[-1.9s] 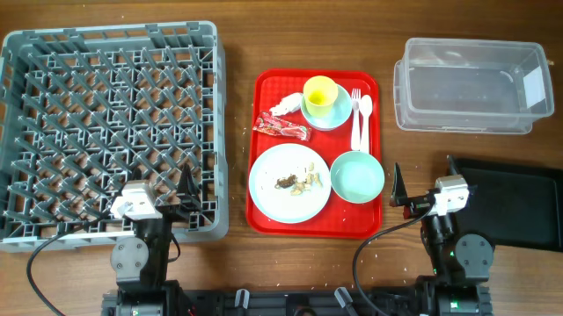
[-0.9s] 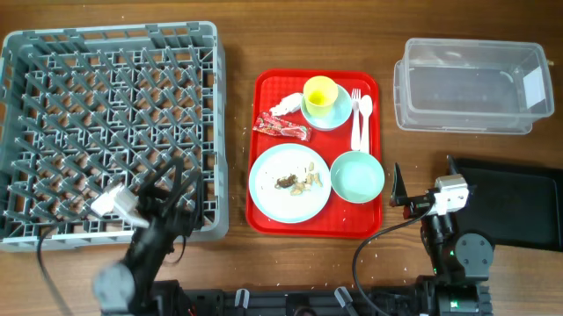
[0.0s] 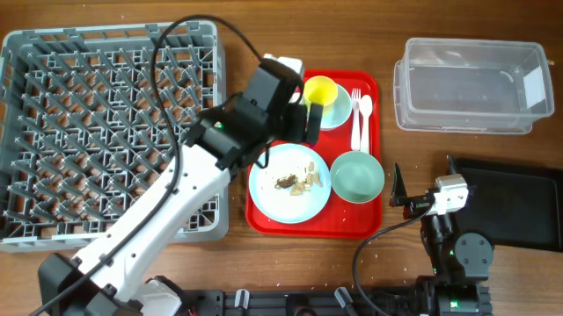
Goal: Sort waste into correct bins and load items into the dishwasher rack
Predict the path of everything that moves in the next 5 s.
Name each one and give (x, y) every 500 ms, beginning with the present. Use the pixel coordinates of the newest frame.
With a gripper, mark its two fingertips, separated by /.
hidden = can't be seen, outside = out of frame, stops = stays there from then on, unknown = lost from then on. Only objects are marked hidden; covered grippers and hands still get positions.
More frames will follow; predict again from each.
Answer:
yellow cup: (320, 95) hidden (320, 95) (320, 95) (318, 94) (323, 80) (227, 56) (154, 64) (140, 88) (131, 97) (125, 106)
light blue bowl: (326, 106) hidden (326, 106) (326, 106) (325, 104) (324, 97) stops
robot's left gripper: (272, 103)/(319, 114) (311, 85)/(353, 103) (331, 89)/(357, 112) (334, 92)/(353, 109) (329, 96)/(338, 102) (338, 87)/(338, 87) (232, 32)/(232, 32) (133, 58)/(133, 58) (119, 84)/(119, 84) (119, 90)/(119, 90) (113, 122)/(105, 91)

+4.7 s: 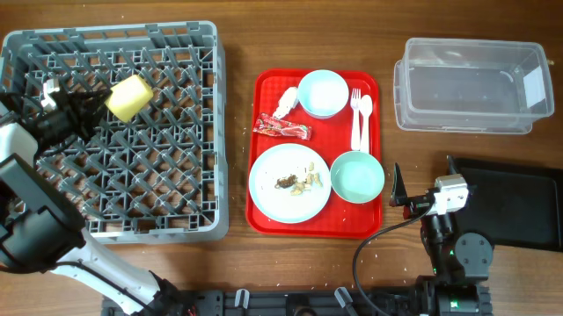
yellow cup: (128, 97) (123, 112) (123, 113) (122, 114) (121, 115) (122, 116) (119, 120) stops
robot's left gripper: (114, 96)/(113, 94) (93, 129)/(95, 100) (137, 75)/(137, 75) (128, 93)/(128, 93) (96, 121)/(96, 121) (126, 86)/(126, 86) (103, 117)/(103, 117) (161, 74)/(181, 60) (327, 84)/(354, 105) (327, 96)/(346, 114) (334, 109)/(337, 112)

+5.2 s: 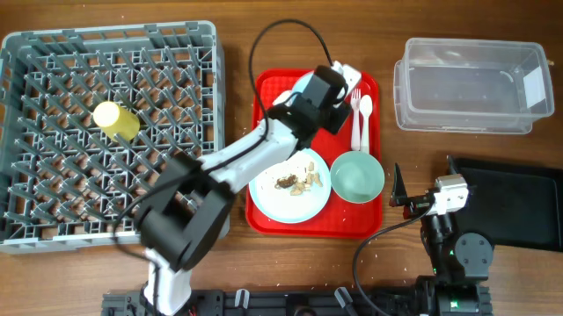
light blue bowl: (317, 94) (193, 83) (70, 89) (63, 108) (57, 123) (59, 127) (61, 130) stops
robot's left gripper: (339, 100)/(339, 100) (180, 19)/(180, 19) (57, 73)/(57, 73) (39, 99)/(33, 92) (28, 154)/outside (32, 97)/(32, 97) (48, 138)/(48, 138) (83, 86)/(85, 79) (260, 87)/(301, 86) (311, 126)/(339, 131) (346, 163)/(367, 175)

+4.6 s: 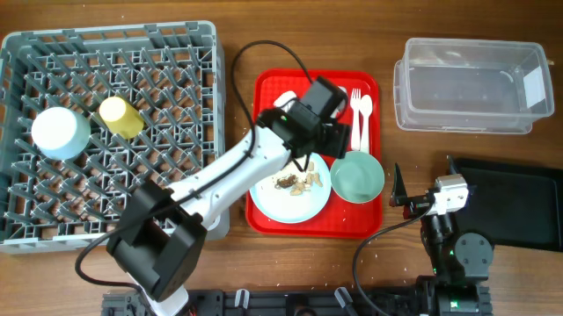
mint green bowl: (357, 176) (357, 176) (357, 176) (330, 123) (326, 117) (323, 112) (319, 106) (247, 68) (174, 31) (76, 61) (55, 70)
white plastic fork: (355, 119) (355, 119) (355, 119) (355, 104) stops
robot's left gripper: (322, 133)/(348, 141) (351, 170)/(372, 183) (344, 165)/(362, 175) (308, 110)/(326, 115) (338, 127)/(359, 142) (330, 132)/(345, 143) (325, 113)/(342, 125) (334, 126)/(334, 126) (174, 18)/(174, 18) (59, 49)/(59, 49) (35, 60)/(35, 60)

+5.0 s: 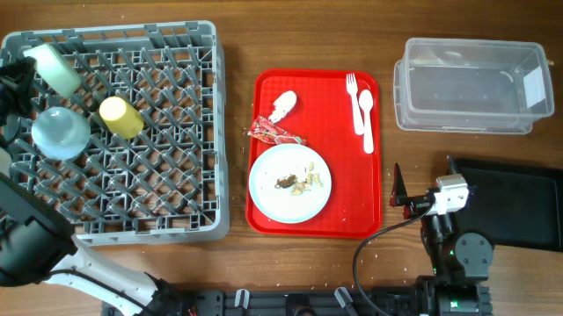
mint green bowl: (55, 70) (69, 57) (67, 74) (64, 84) stops
robot's left gripper: (35, 60)/(35, 60) (65, 45)/(65, 45) outside (63, 58)/(63, 58) (50, 104)/(50, 104) (38, 34)/(38, 34) (62, 96)/(62, 96) outside outside stops
robot's right gripper: (397, 164)/(447, 156) (397, 164)/(447, 156) (397, 164)/(447, 156) (397, 164)/(447, 156) (397, 164)/(447, 156) (397, 164)/(447, 156) (397, 164)/(447, 156) (397, 164)/(447, 156) (388, 165)/(439, 150) (414, 99)/(467, 84) (304, 94)/(340, 92)

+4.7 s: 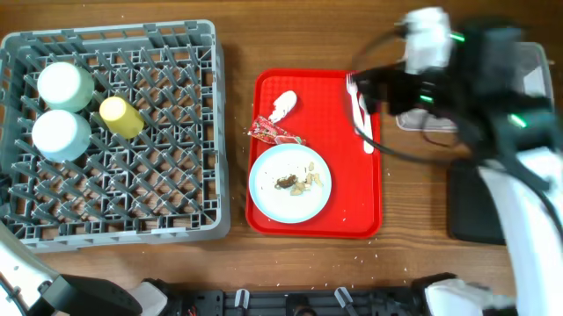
white plastic fork: (355, 104) (355, 104) (355, 104) (349, 101) (331, 50) (222, 148) (186, 178) stops
white plastic spoon: (367, 121) (367, 121) (367, 121) (367, 121) (367, 121) (367, 121) (367, 121) (363, 119) (342, 106) (178, 142) (183, 168)
robot's right gripper: (357, 79)/(405, 64) (312, 89)/(339, 89) (340, 107)/(362, 102) (347, 110)/(348, 110) (382, 46)/(384, 46) (181, 105)/(200, 104) (319, 95)/(358, 100) (348, 107)/(377, 108) (355, 119)/(357, 119) (161, 124)/(191, 120) (297, 58)/(340, 68)

